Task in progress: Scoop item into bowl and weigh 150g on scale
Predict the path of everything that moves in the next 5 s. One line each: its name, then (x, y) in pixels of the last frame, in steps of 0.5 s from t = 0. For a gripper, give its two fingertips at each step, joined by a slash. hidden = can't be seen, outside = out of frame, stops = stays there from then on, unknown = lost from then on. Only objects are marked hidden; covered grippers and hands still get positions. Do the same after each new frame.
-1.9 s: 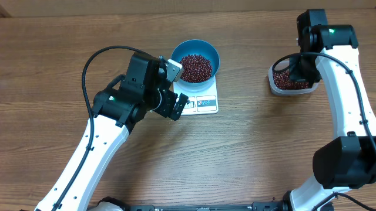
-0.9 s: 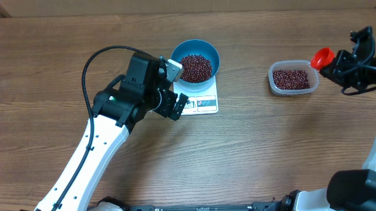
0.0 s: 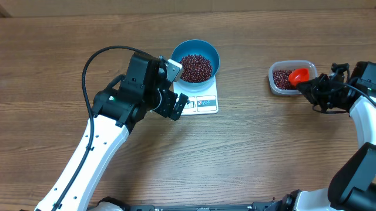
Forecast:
robot's right gripper: (297, 86)/(297, 87) (296, 81)/(299, 87) (289, 79)/(297, 93) (299, 73)/(315, 93) (305, 78)/(329, 94) (283, 93)/(311, 101) (276, 101)/(303, 111) (277, 101)/(305, 111) (282, 92)/(310, 101) (287, 87)/(317, 96) (289, 82)/(321, 90)

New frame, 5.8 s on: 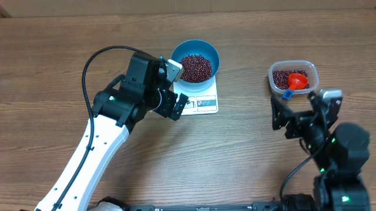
robot's left gripper: (158, 87)/(185, 101) (158, 87)/(185, 101) (158, 87)/(185, 101) (158, 87)/(185, 101) (158, 87)/(185, 101) (152, 84)/(180, 99) (110, 87)/(144, 94) (113, 116)/(145, 125) (115, 120)/(146, 129) stops
robot's right gripper: (273, 98)/(307, 94) (262, 116)/(293, 109) (260, 121)/(290, 113) stops

